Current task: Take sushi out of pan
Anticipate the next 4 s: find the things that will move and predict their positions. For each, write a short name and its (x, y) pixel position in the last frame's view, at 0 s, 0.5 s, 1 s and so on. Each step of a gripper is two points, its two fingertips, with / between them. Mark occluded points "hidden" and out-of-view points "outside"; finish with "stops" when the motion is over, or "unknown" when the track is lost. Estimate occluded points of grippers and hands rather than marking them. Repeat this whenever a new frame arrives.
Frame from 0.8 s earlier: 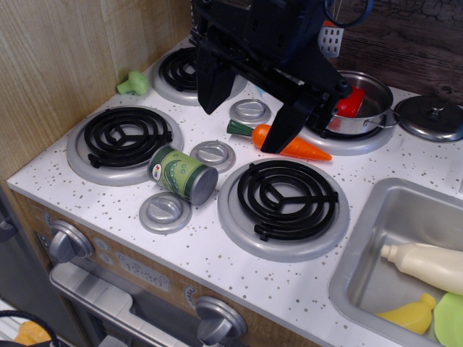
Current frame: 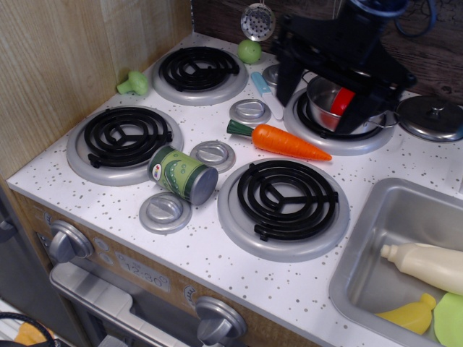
red and white sushi: (347, 103) (347, 103) (347, 103) (347, 103) (347, 103) (344, 100) (338, 95) (332, 90) (324, 96)
black robot gripper: (283, 104)/(341, 133) (329, 98)/(380, 120) (338, 98)/(387, 117) (336, 97)/(382, 115) (326, 97)/(369, 116) (320, 96)/(361, 113) (318, 89)/(356, 105) (316, 83)/(352, 97) (306, 93)/(342, 105)

